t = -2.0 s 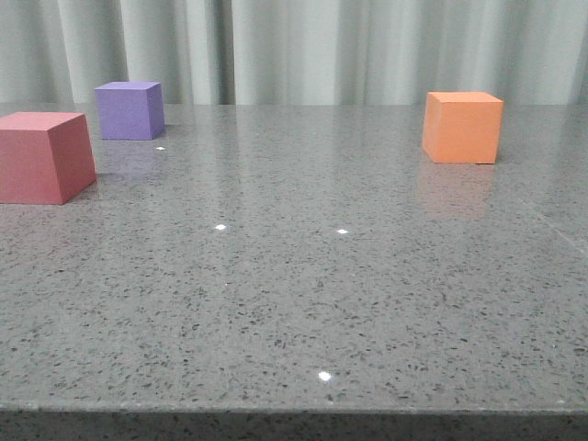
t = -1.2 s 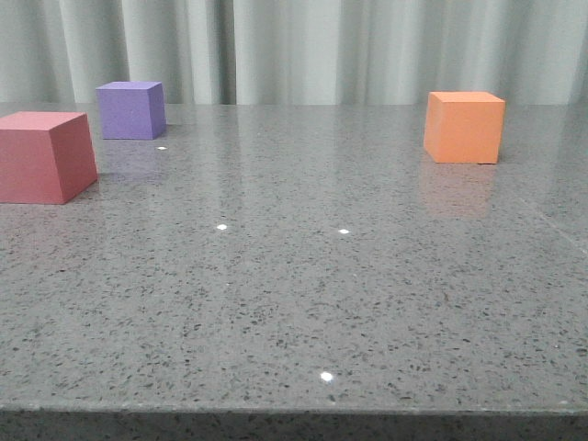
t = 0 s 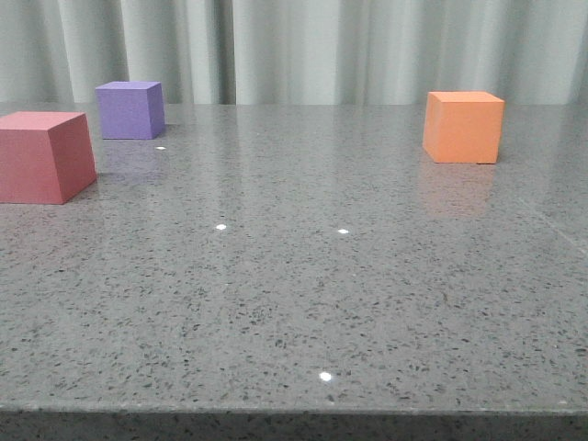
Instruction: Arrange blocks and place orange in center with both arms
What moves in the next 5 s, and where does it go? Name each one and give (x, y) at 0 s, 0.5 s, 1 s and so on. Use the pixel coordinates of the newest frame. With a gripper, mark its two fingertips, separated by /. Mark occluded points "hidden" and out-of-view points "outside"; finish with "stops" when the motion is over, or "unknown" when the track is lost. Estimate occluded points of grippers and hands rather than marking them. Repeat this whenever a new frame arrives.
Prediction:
orange block: (463, 127) (463, 127) (463, 127) (465, 122) (467, 116) (469, 111) (337, 83) (259, 98) (249, 120) (249, 129) (249, 129)
robot's right gripper: outside outside outside (460, 41)/(521, 47) (443, 92)/(498, 94) (443, 103)/(490, 105) (319, 34)/(369, 39) (226, 82)/(276, 84) (228, 108)/(279, 109) (227, 87)/(286, 89) outside

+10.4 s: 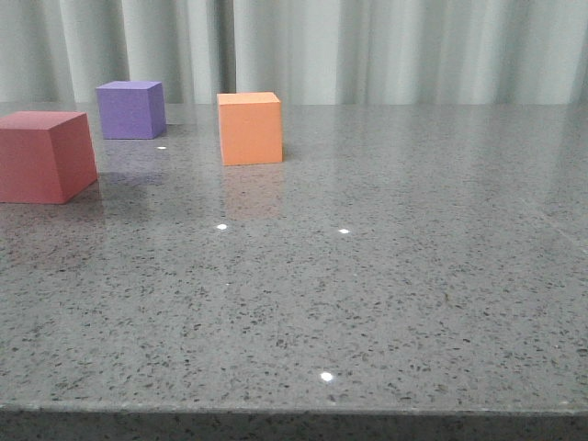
orange block: (249, 129) (249, 129) (249, 129) (249, 129) (249, 129) (242, 102) (168, 34) (109, 33) (89, 87) (91, 117) (93, 122)
robot's left gripper: outside outside/(235, 2) (204, 30)/(273, 27) (214, 70)/(279, 64) (223, 109)/(284, 106) (236, 121)/(276, 122) outside (30, 9)/(76, 10) (61, 80)/(101, 81) (76, 122)/(114, 122) (78, 123)/(115, 123)

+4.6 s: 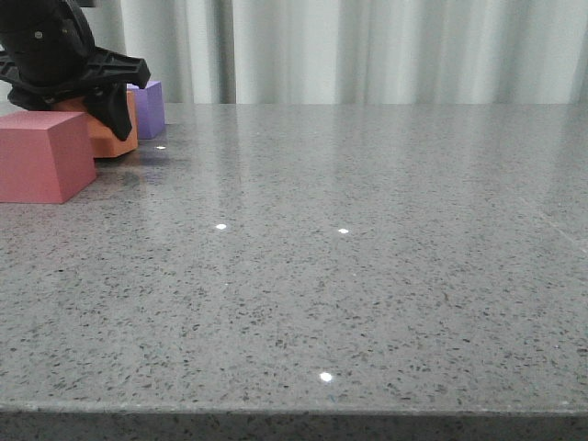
robot's left gripper: (78, 123)/(116, 123) (78, 123)/(116, 123) (63, 109)/(120, 109) outside outside outside outside outside outside outside outside

